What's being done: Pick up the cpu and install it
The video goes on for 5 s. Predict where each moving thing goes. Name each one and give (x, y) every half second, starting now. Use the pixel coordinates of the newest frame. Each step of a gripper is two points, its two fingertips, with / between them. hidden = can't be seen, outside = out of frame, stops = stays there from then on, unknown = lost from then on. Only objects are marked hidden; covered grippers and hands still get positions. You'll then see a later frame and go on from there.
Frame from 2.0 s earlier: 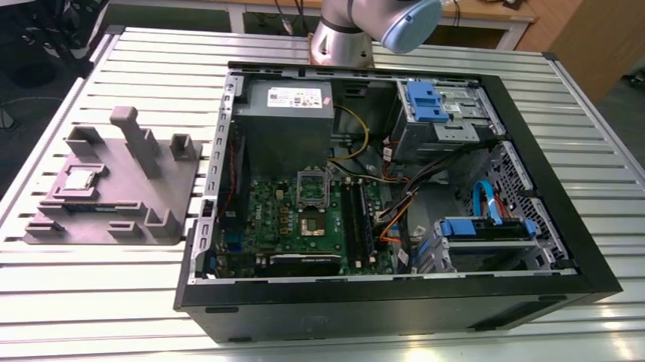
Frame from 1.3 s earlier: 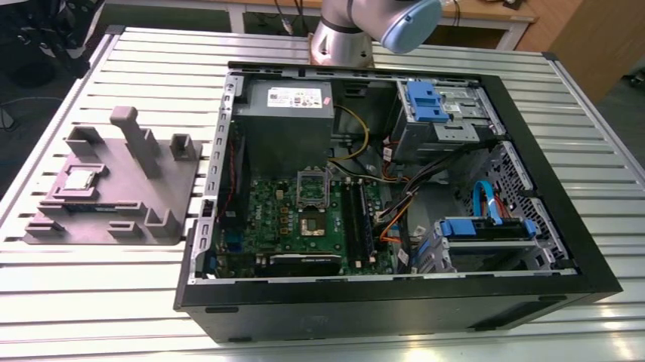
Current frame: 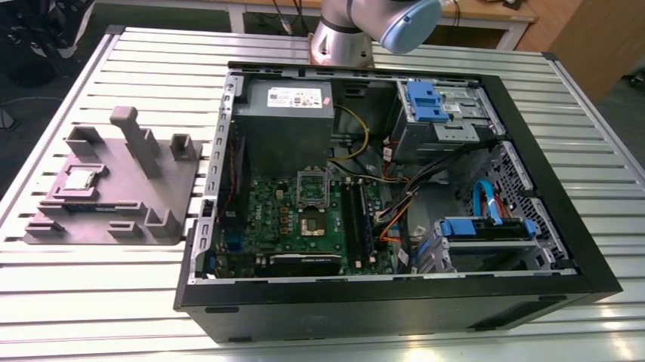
gripper: (76, 78)/(75, 78) (74, 78)/(73, 78) (72, 78)/(71, 78) (69, 78)/(69, 78) (66, 78)/(66, 78) (63, 78)/(63, 78) (61, 78)/(61, 78) stops

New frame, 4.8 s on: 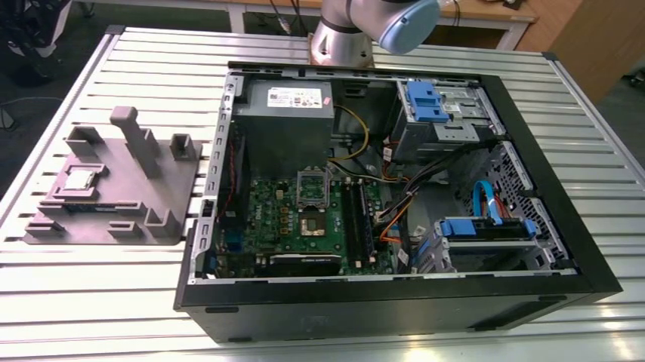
gripper: (57, 78)/(56, 78) (55, 78)/(54, 78) (52, 78)/(51, 78) (50, 78)/(49, 78) (47, 78)/(47, 78) (45, 78)/(45, 78) (44, 78)/(44, 78) (44, 78)/(43, 78) stops

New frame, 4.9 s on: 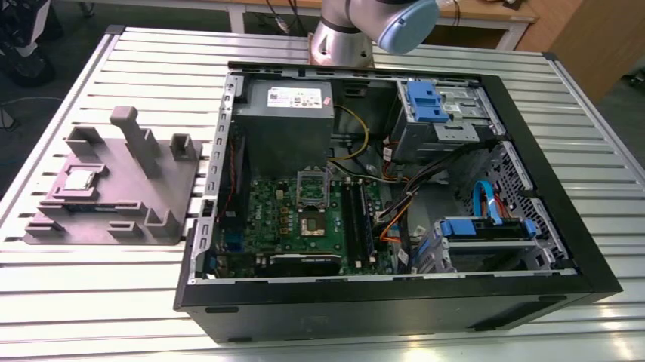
gripper: (39, 78)/(39, 78) (37, 78)/(36, 78) (34, 78)/(34, 78) (30, 78)/(30, 78) (28, 78)/(27, 78) (26, 78)/(25, 78) (24, 78)/(24, 77) (23, 77)/(23, 77) (22, 78)/(21, 78) (19, 77)/(18, 77) (15, 77)/(14, 77)

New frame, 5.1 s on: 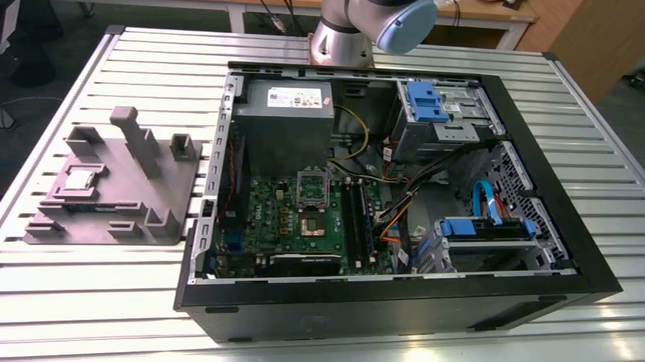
gripper: (14, 77)/(14, 77) (10, 77)/(9, 77) (6, 77)/(5, 77) (1, 77)/(1, 77) outside outside outside outside (7, 78)/outside (15, 77)/outside (19, 75)/outside

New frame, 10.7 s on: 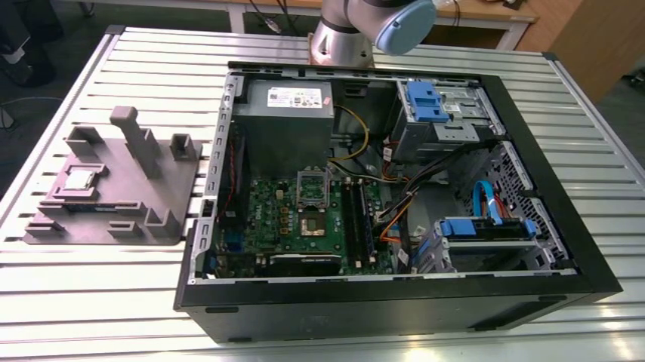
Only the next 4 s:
gripper: (28, 84)/outside (28, 85)/outside (28, 85)/outside (37, 96)/outside (38, 97)/outside (38, 98)/outside (38, 98)/outside (41, 101)/outside (44, 105)/outside

